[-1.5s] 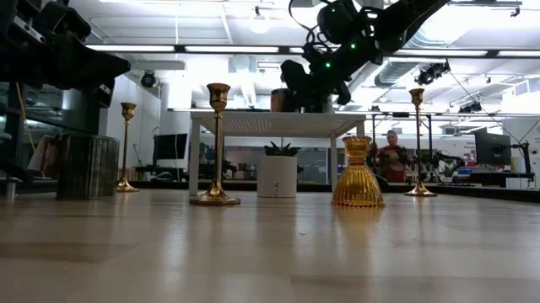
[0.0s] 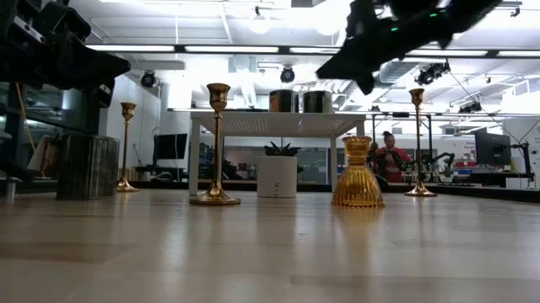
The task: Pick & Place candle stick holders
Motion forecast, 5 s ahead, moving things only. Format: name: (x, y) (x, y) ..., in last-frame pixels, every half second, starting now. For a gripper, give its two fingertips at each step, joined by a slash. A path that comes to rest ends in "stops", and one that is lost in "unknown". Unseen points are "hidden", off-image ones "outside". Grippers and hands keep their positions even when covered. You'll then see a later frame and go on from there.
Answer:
robot's left gripper: (127, 68)/(127, 68) (127, 68)/(127, 68) (127, 68)/(127, 68) (127, 68)/(127, 68) (127, 68)/(127, 68) (127, 68)/(127, 68) (127, 68)/(127, 68) (134, 71)/(134, 71) (136, 72)/(136, 72) (137, 47)/(137, 47) (132, 17)/(132, 17)
robot's right gripper: (317, 75)/(317, 75) (373, 62)/(373, 63) (408, 54)/(408, 54) (418, 62)/(418, 63) (419, 67)/(419, 67) stops

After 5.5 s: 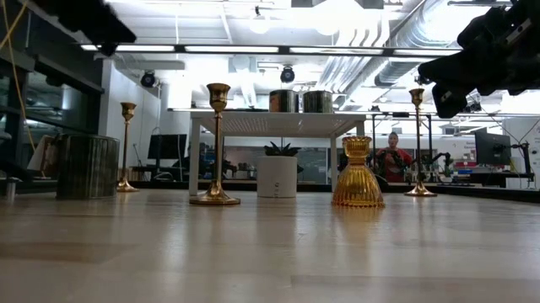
dark green glass candle jar: (88, 167) (88, 167) (88, 167) (88, 167) (88, 167) (88, 167) (88, 167) (88, 167) (88, 167) (88, 167) (111, 121)
robot's left gripper: (138, 37)/(138, 37) (155, 68)/(155, 68) (141, 77)/(141, 77) (118, 96)/(118, 96) (104, 104)/(105, 101) (79, 113)/(93, 112) (82, 130)/(97, 132) (80, 146)/(95, 147) (84, 153)/(94, 152) (82, 152)/(94, 152) (94, 119)/(109, 113)

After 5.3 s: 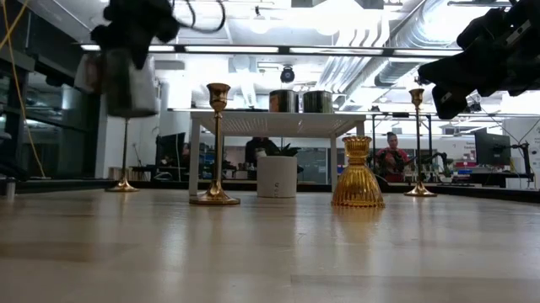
dark green glass candle jar: (131, 83) (192, 63) (219, 78) (229, 95) (234, 97) (240, 99) (240, 101) (239, 101) (240, 103) stops
robot's left gripper: (120, 79)/(138, 67) (179, 62)/(200, 50) (204, 74)/(226, 68) (219, 90)/(236, 86) (230, 96)/(241, 94) (235, 95)/(237, 94) (236, 99)/(237, 100) (236, 99)/(237, 101) (241, 99)/(243, 99) (248, 97)/(250, 97) (250, 95)/(253, 97)

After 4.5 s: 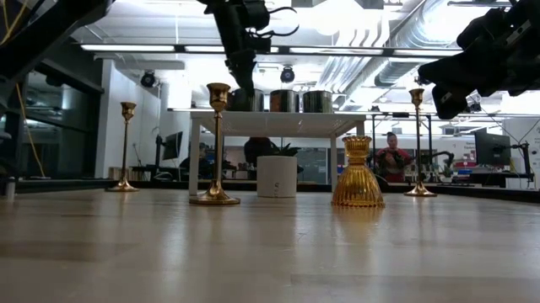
robot's left gripper: (248, 97)/(250, 97) (250, 95)/(253, 97) (253, 89)/(256, 91) (207, 72)/(223, 71) (175, 81)/(199, 84) (130, 73)/(163, 76) (107, 99)/(143, 96) (117, 133)/(150, 132) (107, 138)/(141, 137) (95, 141)/(131, 142) (106, 137)/(140, 138)

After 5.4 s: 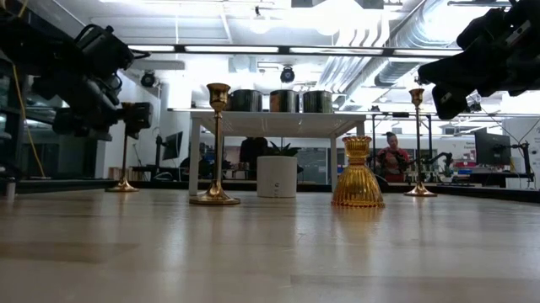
brass candlestick holder: (126, 148) (126, 148) (125, 148) (123, 147) (129, 139) (144, 106) (172, 81) (201, 65) (221, 72) (227, 77) (226, 78)
robot's left gripper: (110, 137)/(135, 136) (115, 137)/(131, 136) (118, 137)/(126, 136) (123, 137)/(125, 137) (128, 134)/(129, 134) (148, 97)/(149, 97) (170, 70)/(171, 70) (206, 57)/(207, 57) (226, 64)/(227, 64) (229, 71)/(230, 71) (228, 75)/(229, 75)

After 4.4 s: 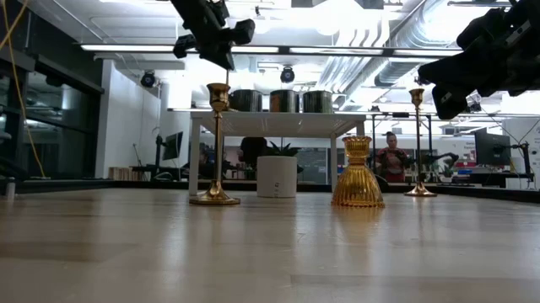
robot's left gripper: (230, 70)/(231, 69) (227, 74)/(228, 74) (228, 77)/(229, 77) (227, 78)/(228, 78) (228, 80)/(229, 80) (228, 81)/(229, 81) (232, 80)/(233, 80) (231, 81)/(232, 81) (231, 84)/(234, 83) (228, 85)/(236, 84) (219, 82)/(238, 80)

